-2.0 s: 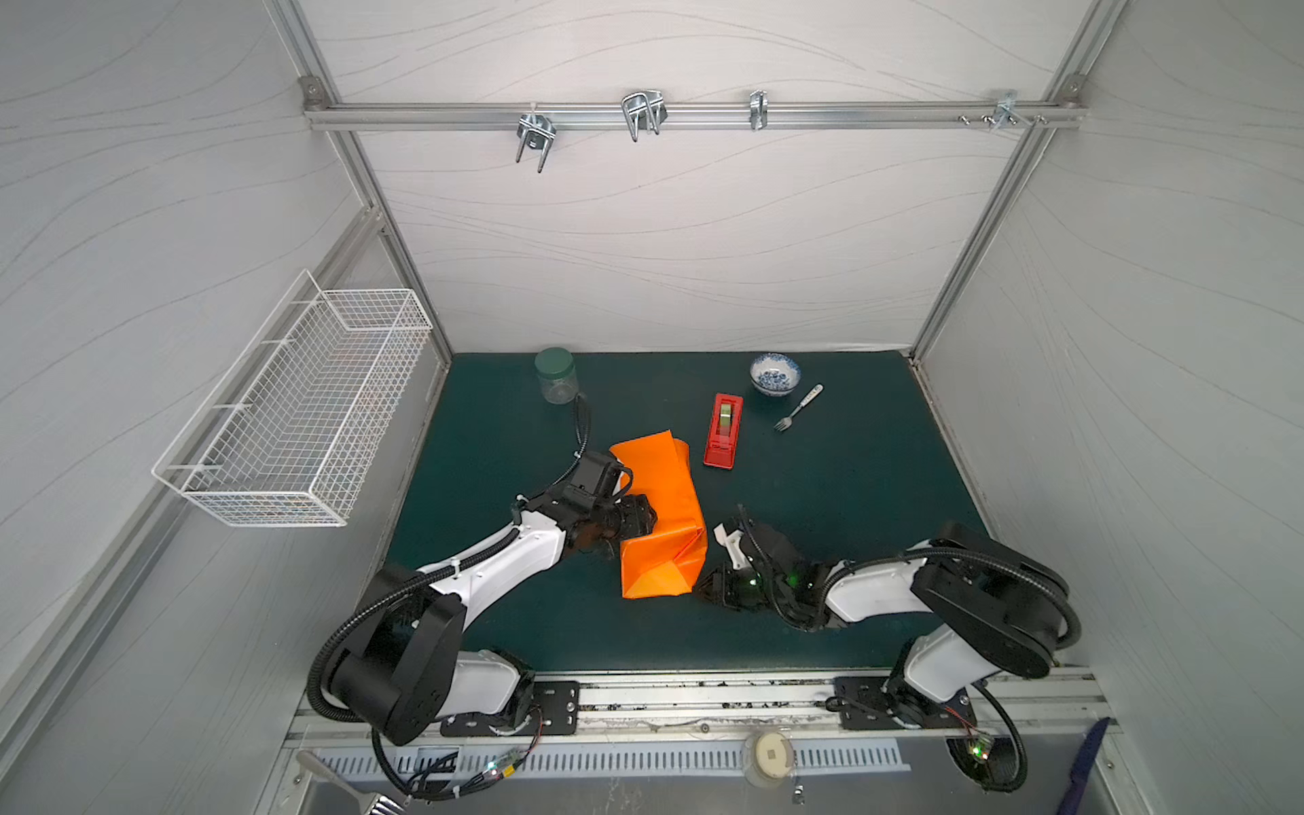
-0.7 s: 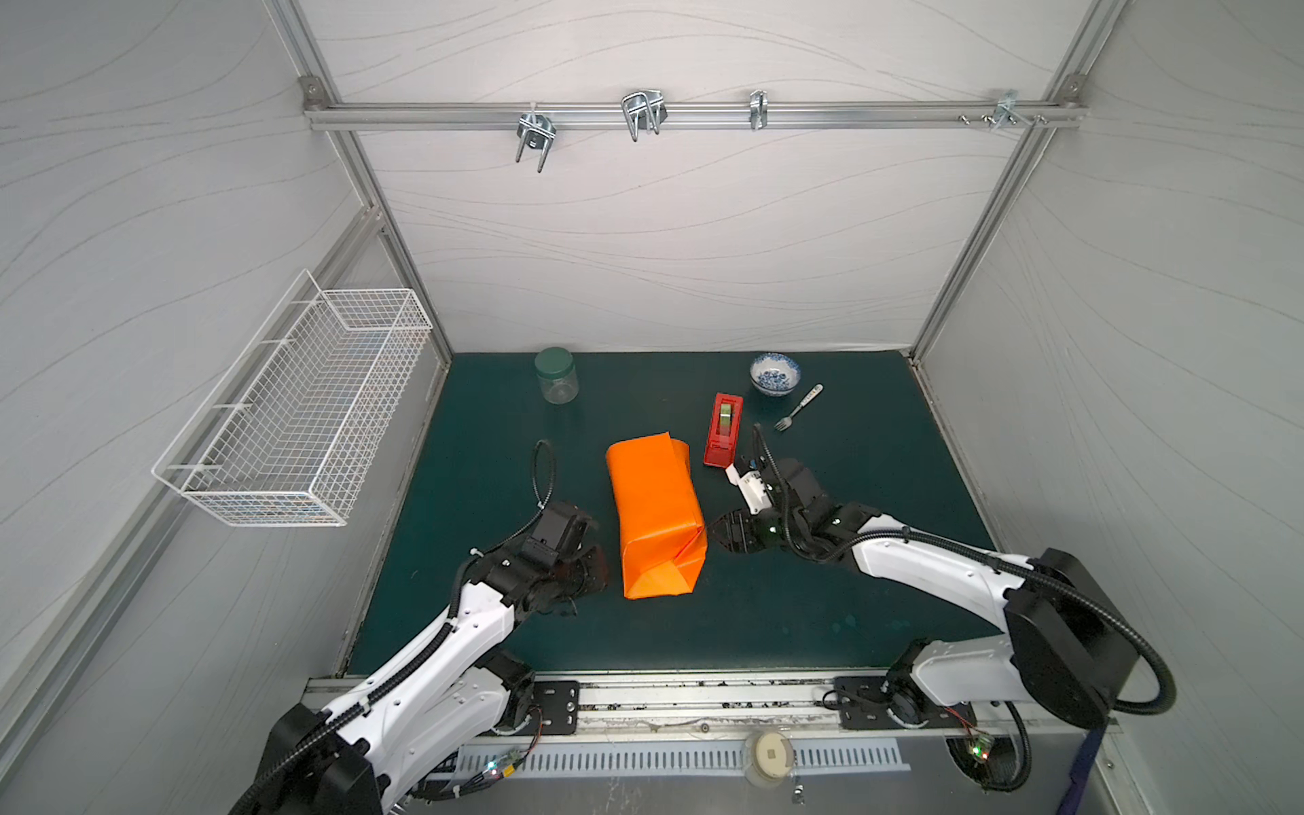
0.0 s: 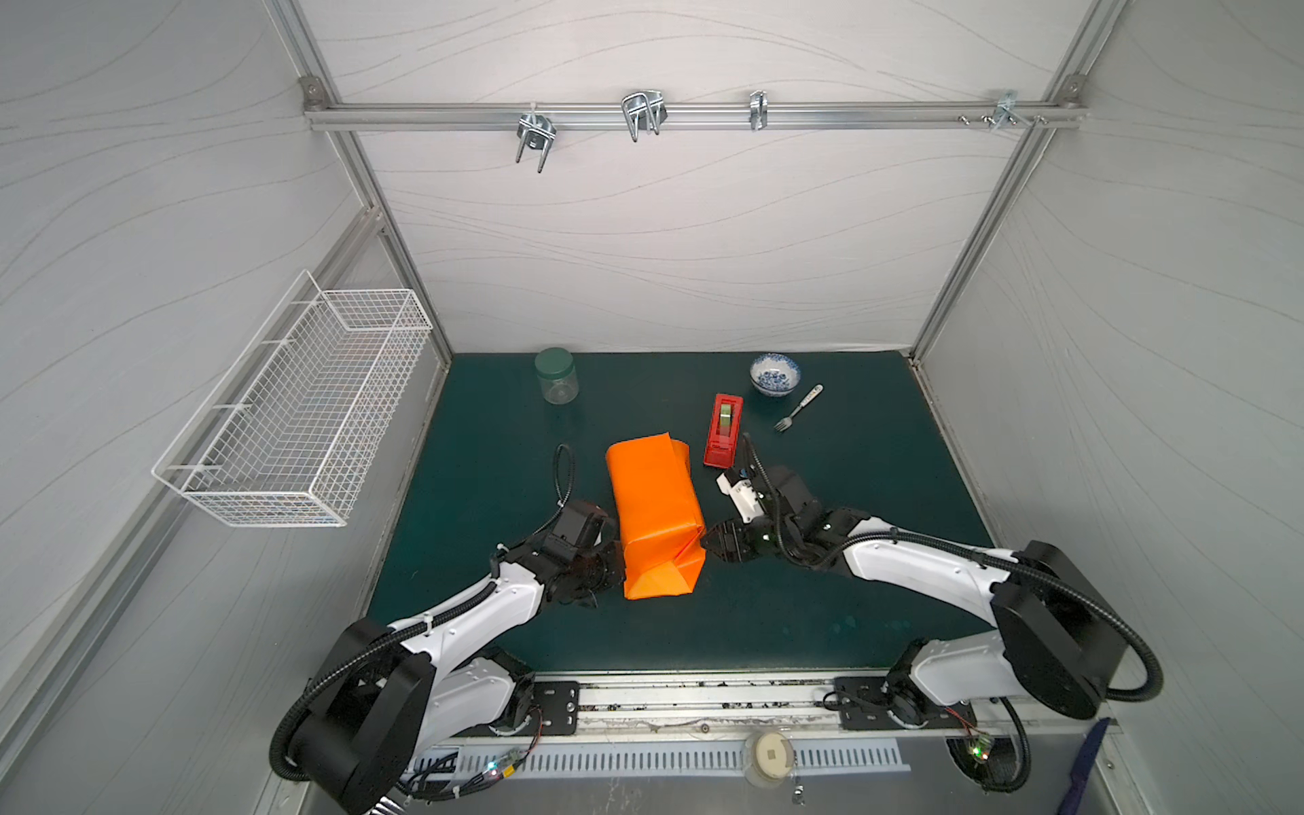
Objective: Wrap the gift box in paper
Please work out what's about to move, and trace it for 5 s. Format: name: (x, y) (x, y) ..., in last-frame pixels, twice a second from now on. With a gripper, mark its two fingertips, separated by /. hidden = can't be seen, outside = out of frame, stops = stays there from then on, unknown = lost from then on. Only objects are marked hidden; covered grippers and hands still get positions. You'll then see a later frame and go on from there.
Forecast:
left gripper: (623, 570)/(621, 581) (626, 573)/(624, 583) (634, 573)/(632, 583) (644, 567)/(641, 577) (647, 563)/(643, 575) (648, 564)/(646, 581) (646, 562)/(644, 581) (650, 557)/(644, 583) (653, 561)/(649, 586) stops
right gripper: (699, 544)/(703, 536) (687, 529)/(690, 521) (681, 522)/(683, 513) stops

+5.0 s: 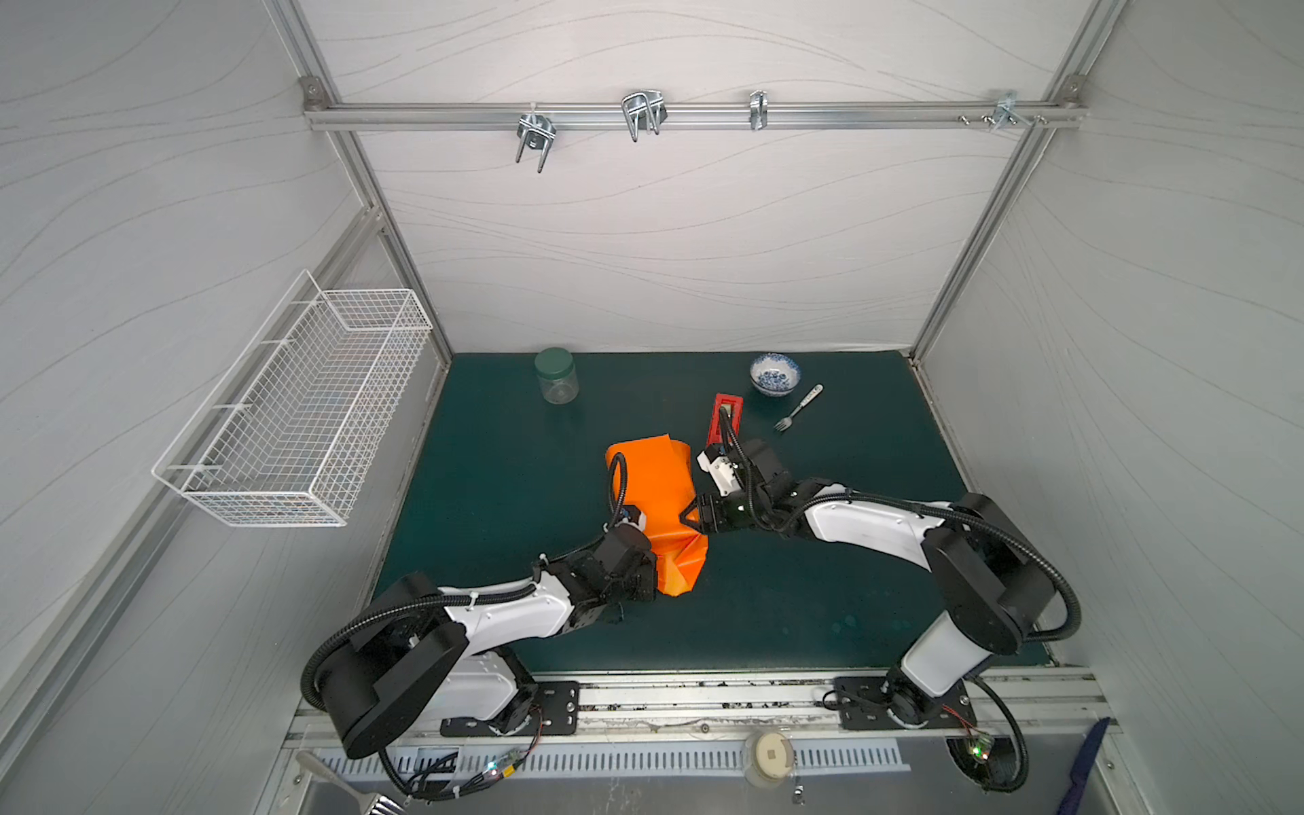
left gripper: (658, 566)/(656, 591) (660, 565)/(658, 589) (657, 562)/(654, 588) (658, 562)/(655, 589) (650, 571)/(650, 597) (650, 574)/(650, 599) (654, 577)/(652, 603) (660, 580)/(656, 609) (665, 584)/(659, 615) (667, 590)/(661, 622) (657, 582)/(654, 615)

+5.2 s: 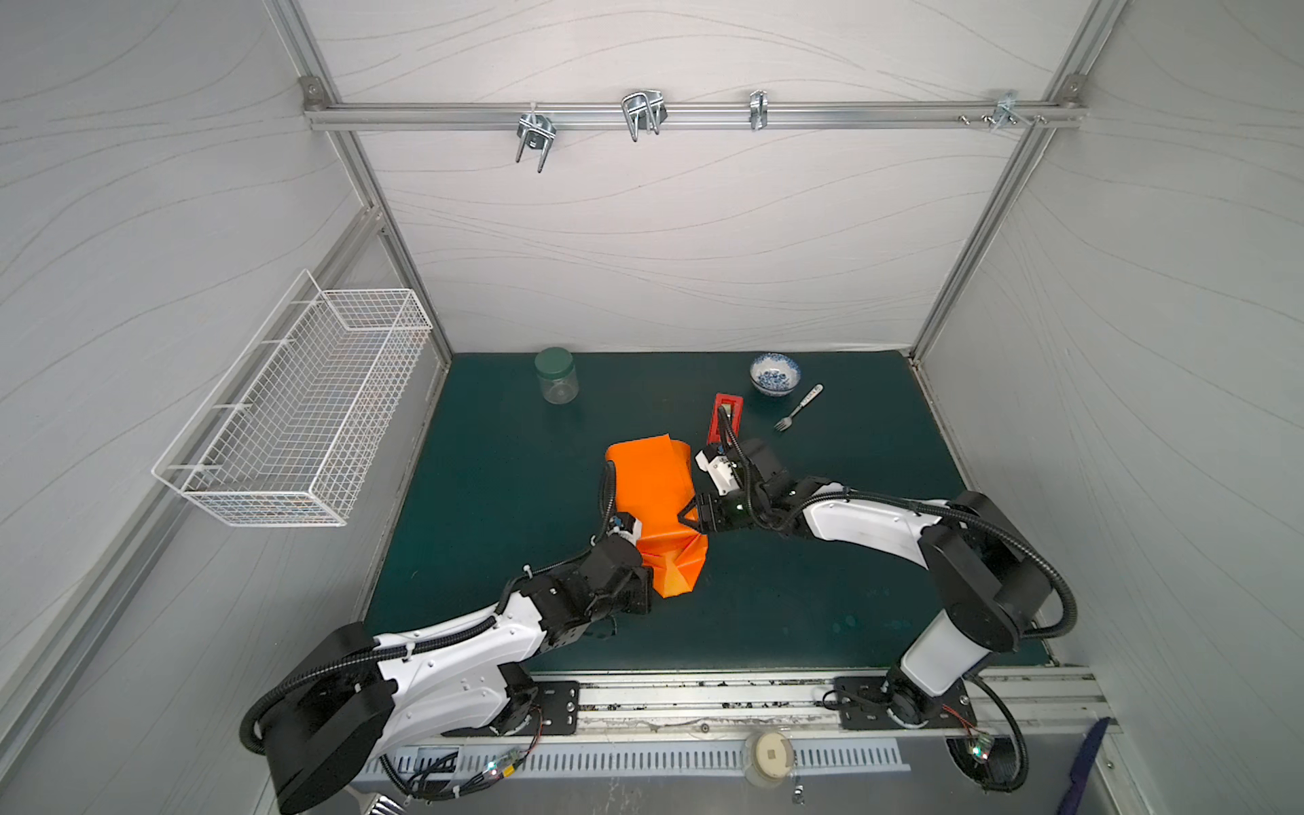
left gripper: (650, 575)/(648, 607) (657, 570)/(652, 599) (644, 566)/(634, 591) (654, 572)/(646, 601) (676, 579)/(663, 613) (693, 579)/(674, 616) (699, 575)/(678, 613) (699, 575)/(678, 613) (699, 570)/(681, 607) stops
right gripper: (678, 522)/(681, 513) (685, 526)/(687, 518) (715, 548)/(717, 538) (708, 563)/(710, 554) (711, 573)/(713, 564) (722, 571)/(724, 563) (729, 568)/(731, 560) (729, 568)/(731, 560) (725, 583)/(727, 575) (725, 583)/(727, 575) (720, 592)/(723, 584)

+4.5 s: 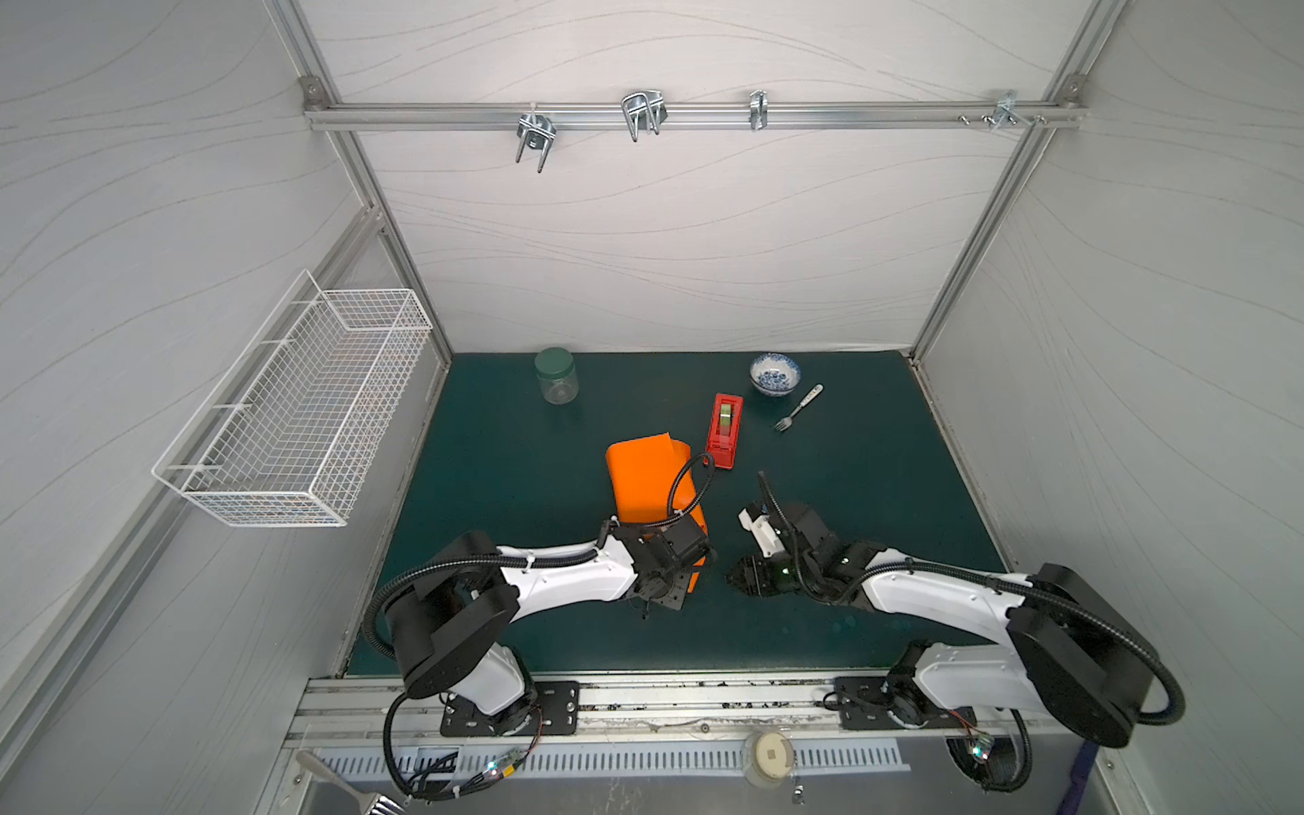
left gripper: (699, 570)/(681, 605) (696, 563)/(681, 597) (693, 555)/(681, 589) (687, 546)/(677, 581) (680, 541)/(670, 579) (670, 539)/(661, 577) (660, 539)/(651, 576) (650, 538)/(642, 575) (656, 546)/(652, 578) (662, 553)/(662, 581) (667, 553)/(670, 576)
right gripper: (725, 583)/(727, 575) (720, 592)/(723, 584) (714, 602)/(718, 593) (711, 613)/(713, 605) (692, 596)/(698, 588) (686, 587)/(692, 580) (682, 580)/(690, 573) (678, 573)/(687, 566) (682, 569)/(690, 563) stops

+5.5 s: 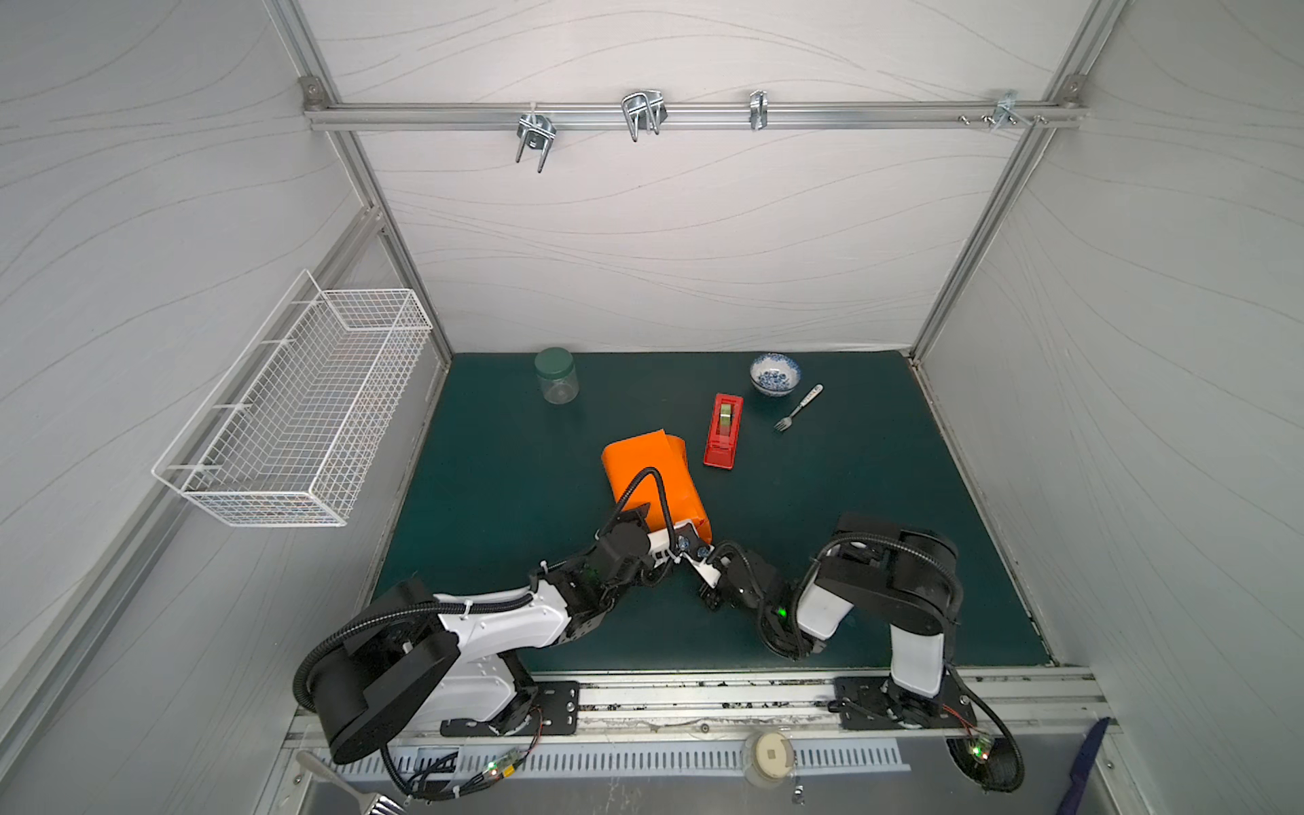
left gripper: (670, 548)/(677, 564) (671, 549)/(677, 566) (672, 550)/(678, 567) (672, 550)/(678, 568) (672, 548)/(678, 566) (672, 548)/(678, 564) (672, 548)/(678, 564) (665, 545)/(671, 562) (649, 547)/(658, 563) (648, 566)/(661, 582) (657, 556)/(671, 574)

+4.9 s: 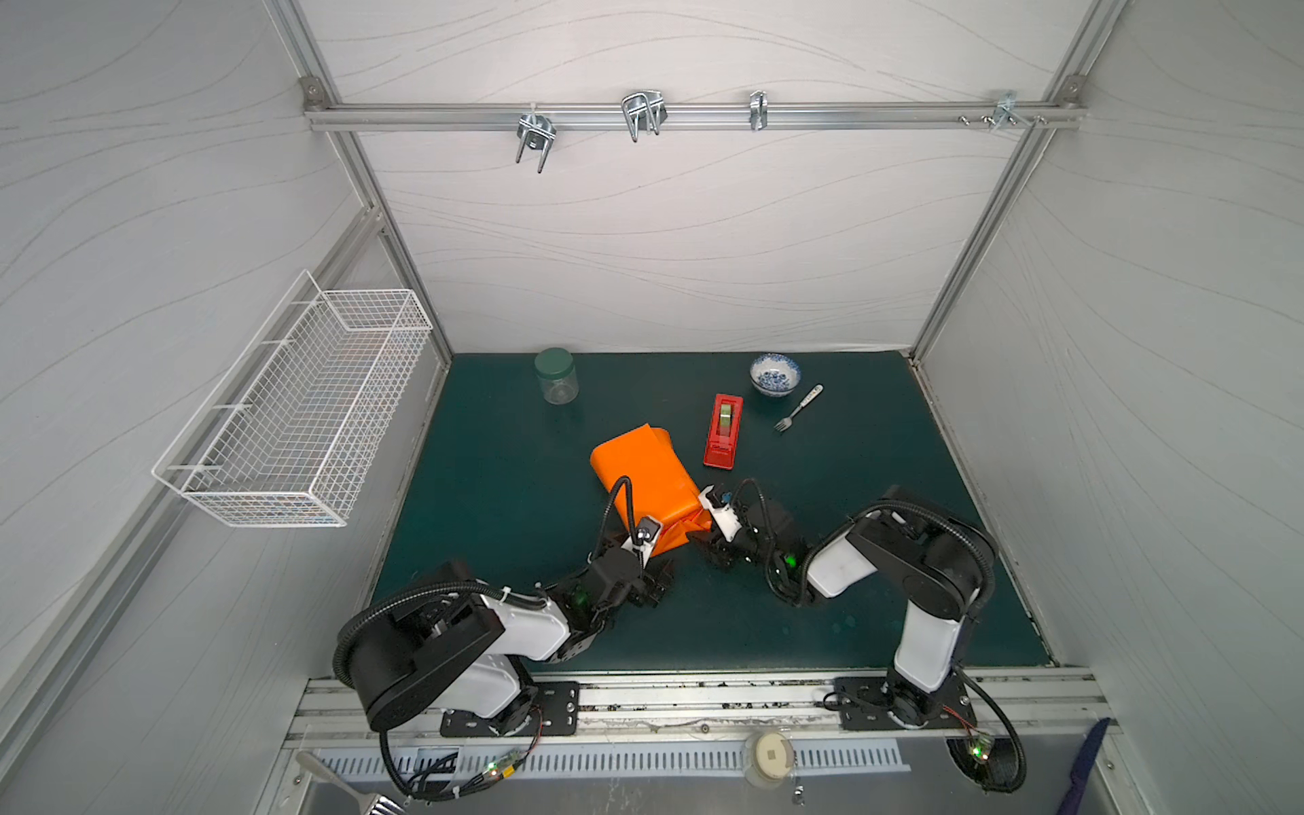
left gripper: (658, 558)/(672, 577) (652, 548)/(666, 564) (648, 544)/(660, 560) (644, 540)/(656, 554) stops
right gripper: (687, 538)/(693, 532) (687, 538)/(693, 532) (687, 538)/(693, 532) (691, 540)/(697, 534) (711, 512)/(716, 505) (727, 482)/(731, 474) (738, 450)/(742, 442) (723, 442)/(727, 434) stops

